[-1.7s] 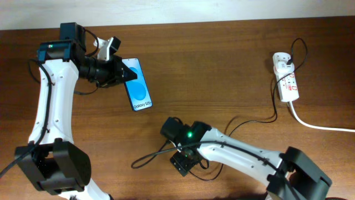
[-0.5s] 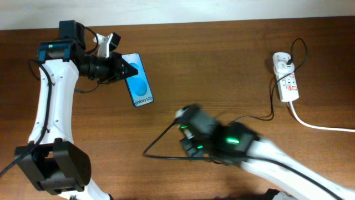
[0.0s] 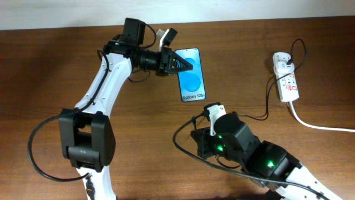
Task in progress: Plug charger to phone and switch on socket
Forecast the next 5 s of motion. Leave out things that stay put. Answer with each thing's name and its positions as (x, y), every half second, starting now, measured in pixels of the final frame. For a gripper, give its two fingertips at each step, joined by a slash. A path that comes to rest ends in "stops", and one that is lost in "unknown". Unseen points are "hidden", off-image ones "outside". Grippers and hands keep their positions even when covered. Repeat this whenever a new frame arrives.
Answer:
blue-screen Galaxy phone: (190, 75) (187, 72) (184, 69) (180, 66) stops
robot's left gripper: (192, 66)/(192, 66) (182, 58)/(182, 58) stops
robot's right gripper: (193, 133)/(194, 133) (191, 121)/(191, 121) (183, 117)/(183, 117) (188, 111)/(188, 111) (184, 108)/(184, 108) (186, 110)/(186, 110) stops

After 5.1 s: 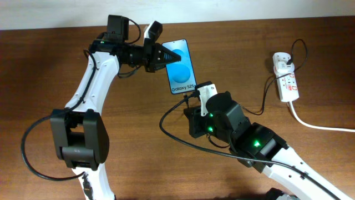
blue-screen Galaxy phone: (179, 67) (180, 66) (182, 67) (184, 67) (185, 68) (179, 66) (180, 70) (207, 74) (224, 78) (194, 97) (193, 100)
black charging cable: (251, 112) (251, 112) (251, 112) (251, 113) (251, 113) (249, 111) (249, 112) (255, 112) (258, 112) (250, 114) (250, 114)
robot's left gripper: (179, 58)/(179, 57) (181, 58)/(181, 58) (185, 59)/(185, 58) (186, 59)/(186, 59) (186, 59)/(186, 59) (180, 56)/(180, 56) (179, 59)/(179, 59) (217, 62)/(218, 61) (200, 76)/(201, 76) (196, 91)/(197, 91) (194, 95)/(198, 93)
robot's right gripper: (186, 111)/(187, 111) (185, 108)/(185, 108) (183, 109)/(193, 105) (184, 114)/(194, 111) (189, 109)/(195, 108) (185, 103)/(185, 103) (184, 105)/(185, 104) (247, 116)/(279, 110) (261, 108)/(296, 108) (236, 100)/(269, 102) (236, 104)/(269, 106)

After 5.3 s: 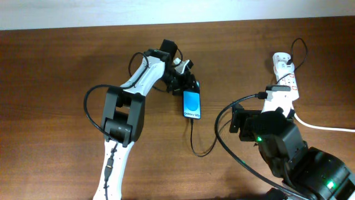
robot's left gripper: (190, 94)/(199, 91) (185, 94)/(198, 90) (174, 92)/(196, 88) (132, 63)/(163, 63) (90, 123)/(121, 113) (67, 134)/(96, 117) (54, 142)/(83, 122) (49, 147)/(79, 126) (49, 147)/(78, 126) (34, 171)/(63, 148) outside/(75, 178)
robot's right gripper: (235, 104)/(269, 106) (230, 103)/(263, 106) (254, 104)/(284, 120) (299, 112)/(303, 116) (309, 116)/(309, 116) (301, 83)/(301, 83) (296, 70)/(296, 70) (294, 71)/(294, 71) (289, 78)/(289, 79) outside outside

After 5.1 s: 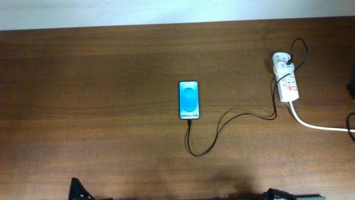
robot's left gripper: outside/(75, 178) (41, 185)/(70, 164) (87, 125)/(114, 121) (91, 128)/(119, 125) stops
robot's right gripper: outside (341, 56)/(341, 57) (348, 68)/(349, 68) outside outside outside (327, 125)/outside (319, 116)/(343, 131) (285, 109)/(312, 115) (269, 115)/(296, 121) (258, 118)/(287, 120)

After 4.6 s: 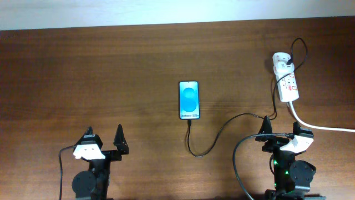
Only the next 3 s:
robot's right gripper: (267, 117)/(295, 122) (258, 118)/(287, 120) (260, 118)/(289, 120) stops

